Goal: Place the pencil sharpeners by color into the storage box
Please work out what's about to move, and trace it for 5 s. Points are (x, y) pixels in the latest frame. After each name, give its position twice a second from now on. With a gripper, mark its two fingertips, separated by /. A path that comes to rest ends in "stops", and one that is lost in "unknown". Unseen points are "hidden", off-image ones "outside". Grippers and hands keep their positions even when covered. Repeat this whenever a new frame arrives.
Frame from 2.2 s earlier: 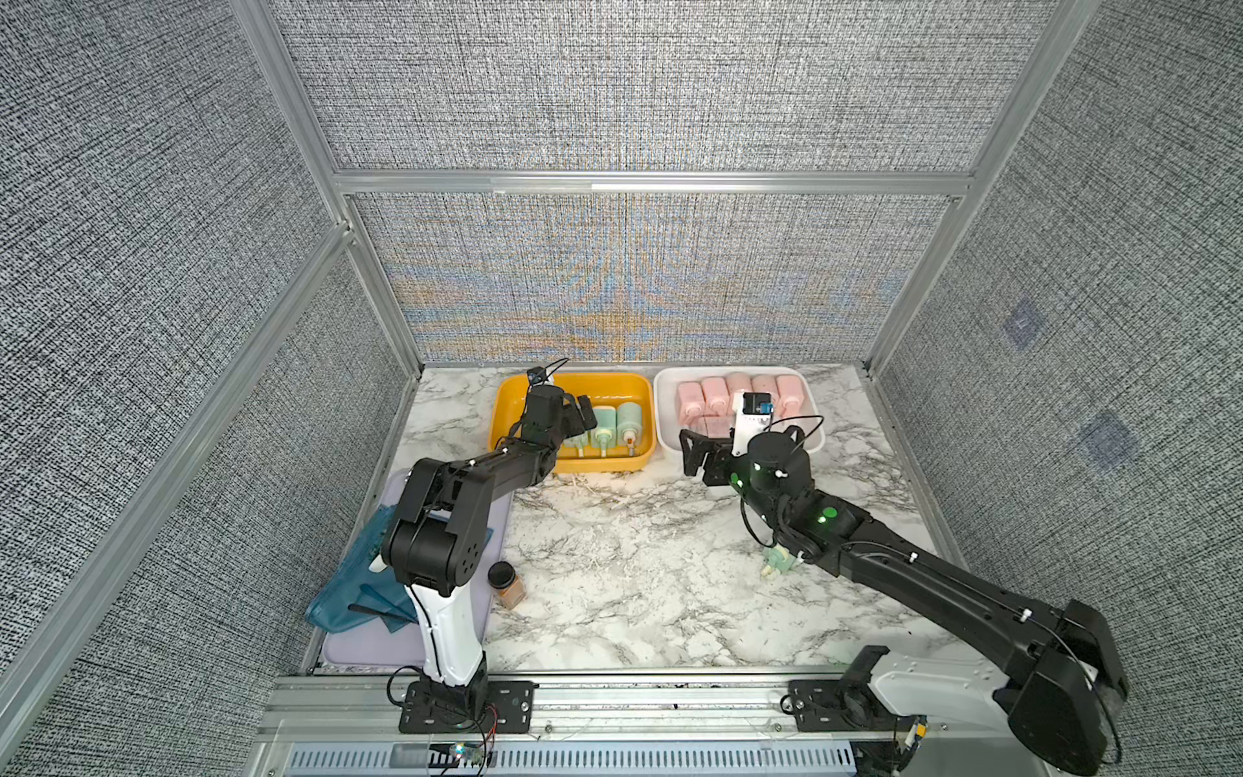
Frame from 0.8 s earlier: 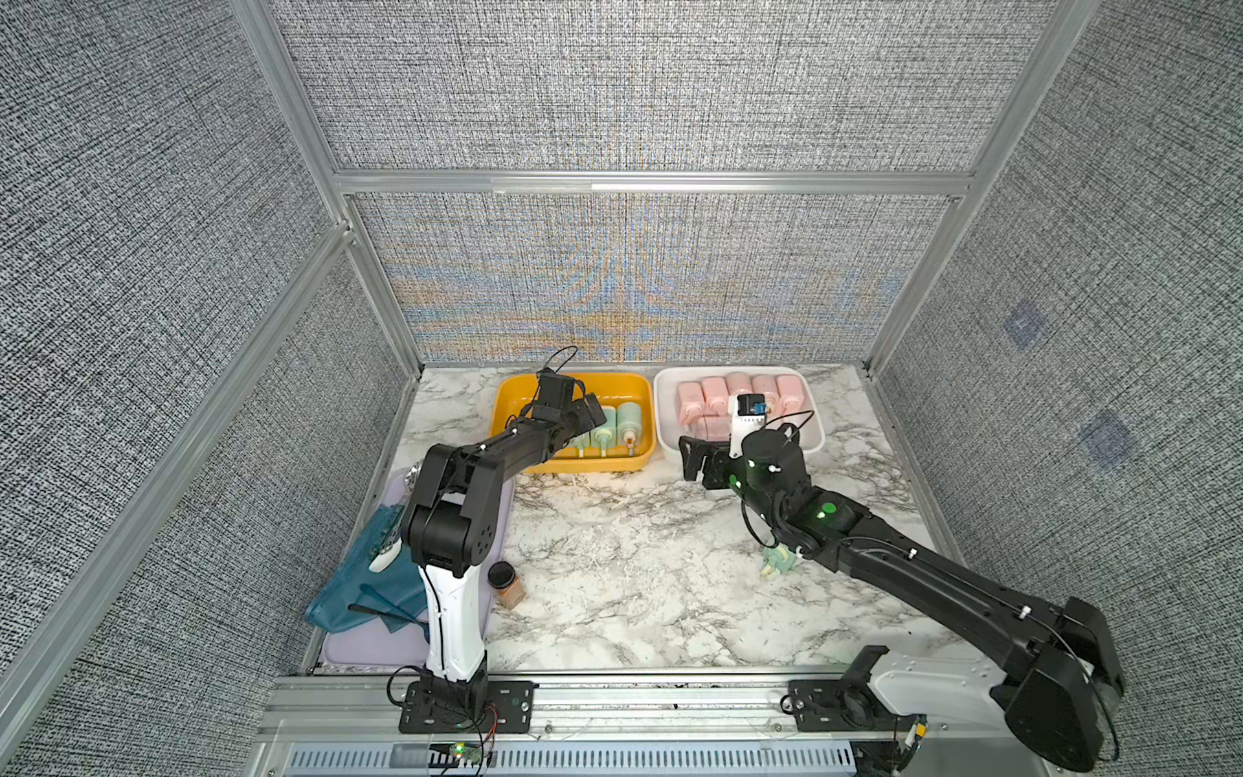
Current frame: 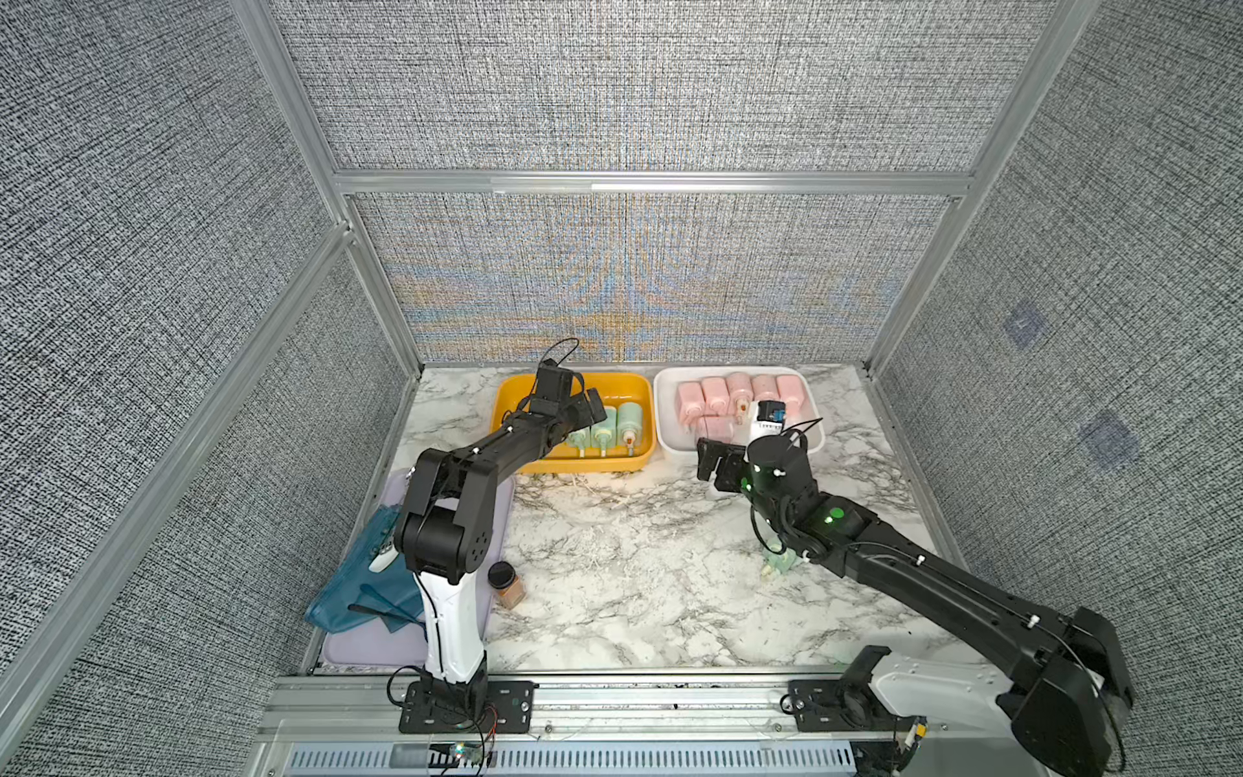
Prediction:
green pencil sharpener: (785, 550) (785, 550) (785, 550) (785, 550) (785, 550) (787, 550) (783, 544) (755, 544) (724, 535) (697, 513) (687, 504)
robot's left gripper: (562, 417)/(601, 402) (554, 411)/(597, 401) (557, 410)/(603, 406) (569, 413)/(614, 413) (578, 425)/(622, 429) (579, 427)/(623, 433) (590, 428)/(634, 437) (599, 431)/(642, 444) (640, 443)/(678, 475) (671, 480)/(693, 532) (664, 488)/(680, 537)
robot's right gripper: (700, 441)/(749, 447) (749, 460)/(798, 477) (784, 485)/(829, 515) (793, 502)/(836, 535) (786, 512)/(824, 544) (789, 524)/(809, 541) (786, 516)/(807, 536) (771, 515)/(790, 537) (739, 517)/(753, 542) (699, 491)/(712, 516) (687, 489)/(701, 513)

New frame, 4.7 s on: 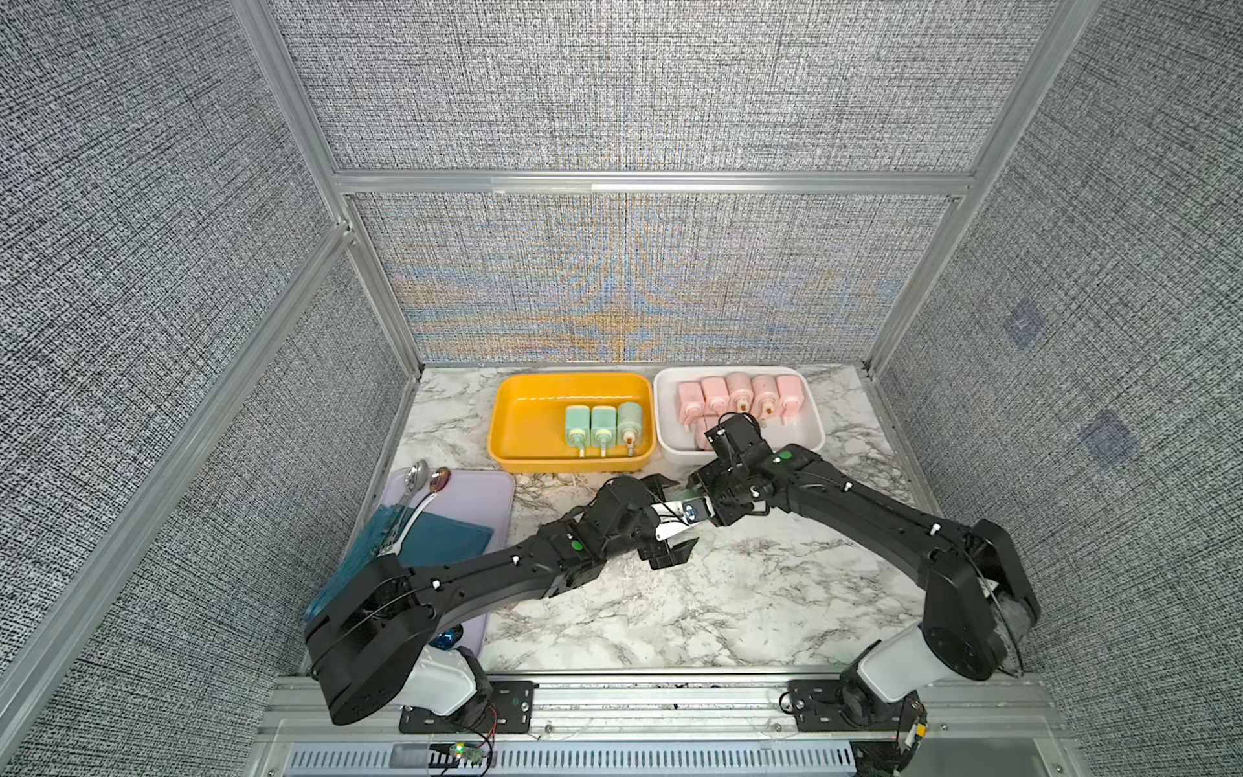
green pencil sharpener: (689, 505) (686, 503) (690, 506) (691, 506) (696, 505) (701, 507) hidden (647, 480) (629, 464) hidden hidden
robot's left gripper: (676, 484)/(694, 538) (664, 489)/(680, 536) (671, 491)/(685, 532) (676, 499)/(687, 532) (684, 504)/(692, 524) (685, 500)/(696, 527) (667, 504)/(681, 530) (625, 473)/(647, 492) (584, 445)/(612, 455) (531, 419)/(560, 423) (518, 414)/(544, 414)
robot's right gripper: (691, 486)/(705, 511) (687, 487)/(701, 512) (690, 491)/(704, 516) (690, 491)/(704, 516) (694, 491)/(708, 516) (698, 490)/(712, 515) (714, 468)/(736, 515) (732, 434)/(765, 463) (740, 426)/(785, 436) (751, 429)/(797, 440) (767, 433)/(813, 448)

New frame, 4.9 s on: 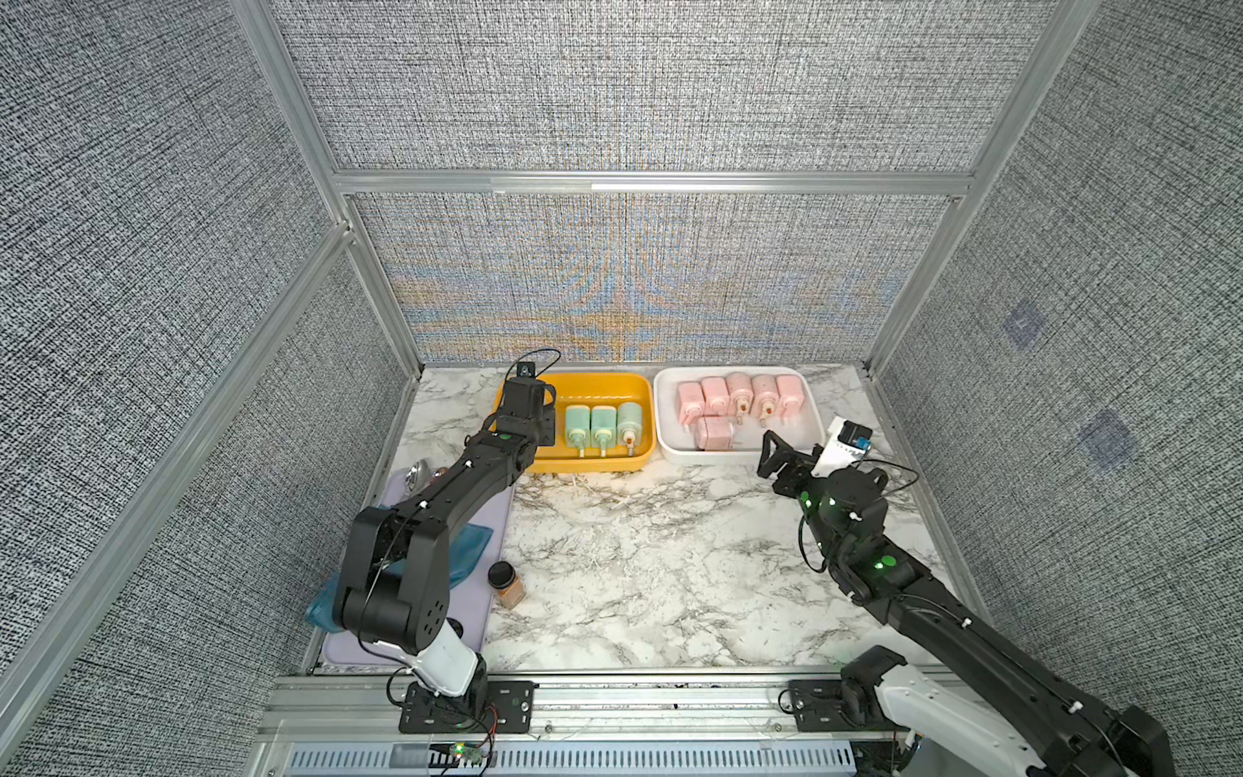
robot's left gripper: (518, 415)/(545, 416) (531, 421)/(555, 420) (532, 428)/(557, 427) (535, 425)/(559, 424) (536, 426)/(560, 425) (536, 425)/(566, 423) (491, 420)/(541, 417) (438, 490)/(490, 485) (456, 471)/(504, 467) (469, 470)/(516, 470) (457, 470)/(506, 466)
robot's right gripper: (766, 433)/(812, 448) (771, 436)/(816, 450) (772, 438)/(817, 453) (771, 437)/(817, 453) (773, 439)/(818, 454) (776, 438)/(821, 453) (810, 458)/(864, 473) (812, 471)/(863, 479) (801, 460)/(848, 465) (800, 461)/(848, 463) (781, 485)/(829, 481)

